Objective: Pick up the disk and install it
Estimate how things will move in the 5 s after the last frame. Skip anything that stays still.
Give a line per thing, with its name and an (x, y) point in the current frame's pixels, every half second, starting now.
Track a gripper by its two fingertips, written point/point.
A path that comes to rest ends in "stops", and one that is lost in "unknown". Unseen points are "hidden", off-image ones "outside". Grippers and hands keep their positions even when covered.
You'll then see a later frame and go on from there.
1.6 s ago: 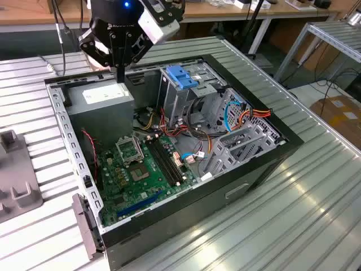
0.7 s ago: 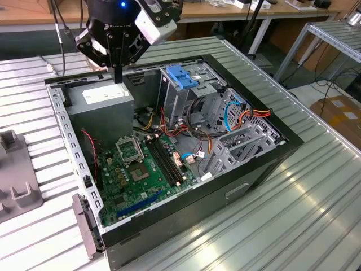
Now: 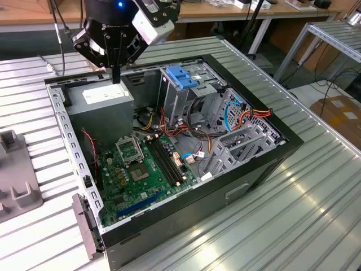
gripper: (116, 82)/(116, 82) (115, 82)/(114, 82) (113, 82)/(113, 82) (113, 82)/(113, 82) (112, 83)/(112, 83) (111, 83)/(111, 83) (110, 83)/(110, 83) stops

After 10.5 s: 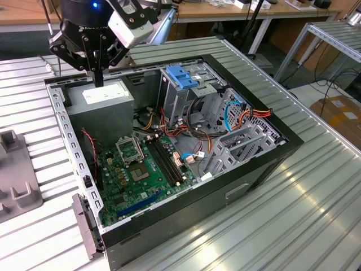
gripper: (100, 85)/(100, 85) (98, 85)/(98, 85) (97, 86)/(97, 86) (96, 86)/(96, 86) (95, 86)/(95, 86) (95, 86)/(95, 86) (94, 86)/(94, 86) (93, 86)/(93, 86) (92, 87)/(92, 87) stops

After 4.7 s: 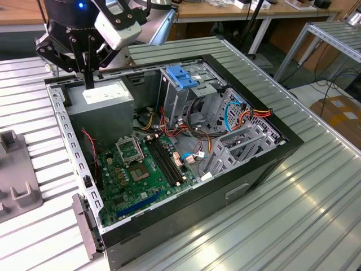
gripper: (90, 87)/(90, 87) (89, 87)/(89, 87) (88, 87)/(88, 87) (87, 88)/(87, 88) (86, 88)/(86, 88) (85, 88)/(85, 88) (84, 88)/(84, 88) (83, 88)/(83, 88) (83, 89)/(82, 89) stops

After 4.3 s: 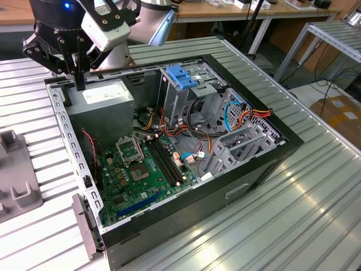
gripper: (82, 89)/(82, 89) (81, 89)/(80, 89) (79, 89)/(79, 89) (77, 90)/(77, 90) (76, 90)/(76, 90) (75, 90)/(75, 90) (74, 90)/(74, 90) (72, 91)/(72, 91) (71, 91)/(71, 91) stops

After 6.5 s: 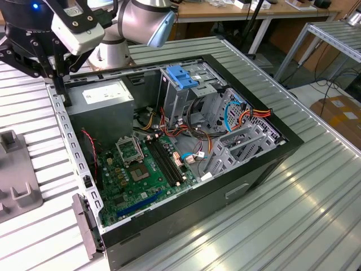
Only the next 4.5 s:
gripper: (62, 93)/(62, 93) (60, 93)/(60, 93) (58, 94)/(58, 94) (56, 94)/(56, 94) (54, 94)/(54, 94) (52, 95)/(52, 95) (49, 95)/(49, 95) (47, 96)/(47, 96) (45, 96)/(45, 96) (43, 97)/(43, 97)

